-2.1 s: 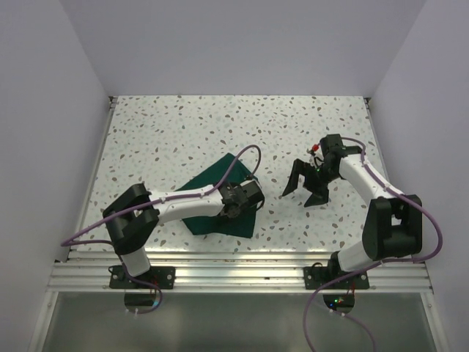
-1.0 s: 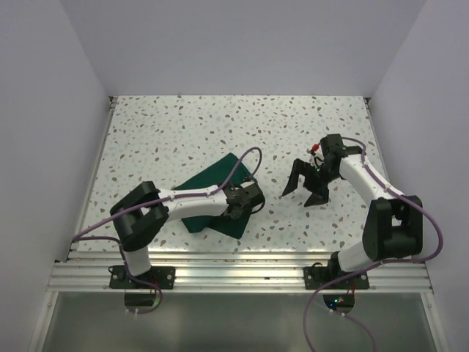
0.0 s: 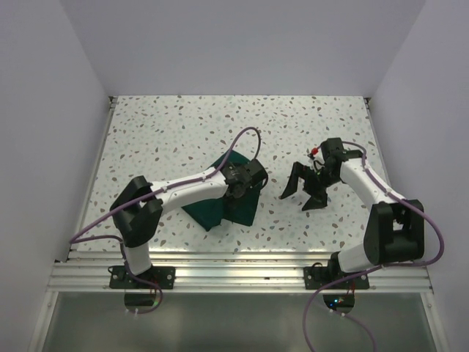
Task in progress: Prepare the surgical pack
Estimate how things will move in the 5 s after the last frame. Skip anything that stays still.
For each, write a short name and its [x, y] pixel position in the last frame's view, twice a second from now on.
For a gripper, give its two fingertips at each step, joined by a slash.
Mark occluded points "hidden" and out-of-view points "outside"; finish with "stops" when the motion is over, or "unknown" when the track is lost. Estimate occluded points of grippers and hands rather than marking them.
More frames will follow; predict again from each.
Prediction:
robot's left gripper: [225, 199]/[226, 199] [222, 201]/[228, 207] [220, 207]/[221, 208] [226, 201]/[226, 201] [232, 199]/[232, 199] [233, 200]/[233, 200] [228, 198]/[228, 198] [233, 195]/[233, 195] [234, 197]/[234, 197] [226, 198]/[226, 198] [230, 198]/[230, 198]
robot's right gripper: [282, 198]/[301, 210] [277, 198]/[295, 209] [275, 198]/[294, 209] [265, 201]/[282, 212] [256, 201]/[263, 208] [244, 202]/[245, 203] [230, 192]/[231, 193] [248, 188]/[249, 190] [240, 193]/[241, 194] [224, 193]/[225, 194] [242, 193]/[243, 194]

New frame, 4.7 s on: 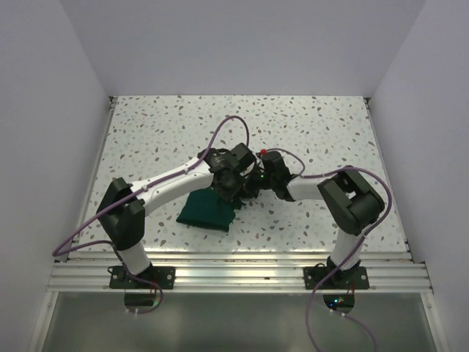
dark green surgical cloth: [215, 192] [218, 192] [215, 193] [216, 193] [218, 194] [215, 194] [216, 195] [218, 196] [218, 197] [218, 199] [228, 198]
robot's left gripper: [227, 197]/[227, 197] [230, 198]/[230, 198] [222, 199]/[222, 199] [229, 199]/[230, 199] [230, 200]/[230, 200] [228, 199]/[228, 199] [230, 204]/[230, 204] [230, 204]/[230, 204] [232, 205]/[232, 205] [232, 208]/[232, 208] [232, 210]/[236, 214]
robot's right gripper: [228, 192]/[229, 194] [241, 194]/[243, 196] [221, 196]/[222, 197] [240, 201]/[241, 202] [227, 204]/[228, 205] [216, 201]/[216, 202] [239, 193]/[244, 197] [245, 176]/[256, 187] [235, 173]/[246, 186] [237, 180]/[237, 180] [253, 189]/[253, 189]

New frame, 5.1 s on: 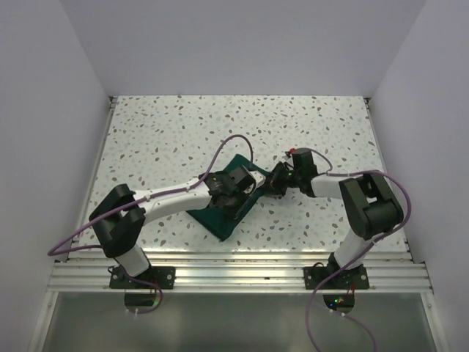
dark green surgical cloth: [229, 197] [245, 203] [248, 203] [252, 199] [256, 194] [255, 189] [253, 187] stops
robot's left gripper: [232, 209]/[237, 213] [230, 205]/[237, 210] [242, 222]/[244, 225] [238, 240]/[238, 240] [225, 232]/[225, 232] [214, 209]/[216, 210] [211, 195]/[214, 196] [205, 170]/[210, 171] [216, 177]/[219, 177] [211, 185]/[213, 184] [201, 175]/[205, 175]
robot's right gripper: [256, 190]/[256, 190] [268, 198]/[275, 205] [274, 207]/[285, 215] [274, 195]/[274, 195] [273, 211]/[273, 211] [273, 198]/[273, 198] [283, 212]/[283, 212] [283, 214]/[283, 214] [278, 212]/[278, 212] [279, 207]/[279, 207] [295, 190]/[295, 190]

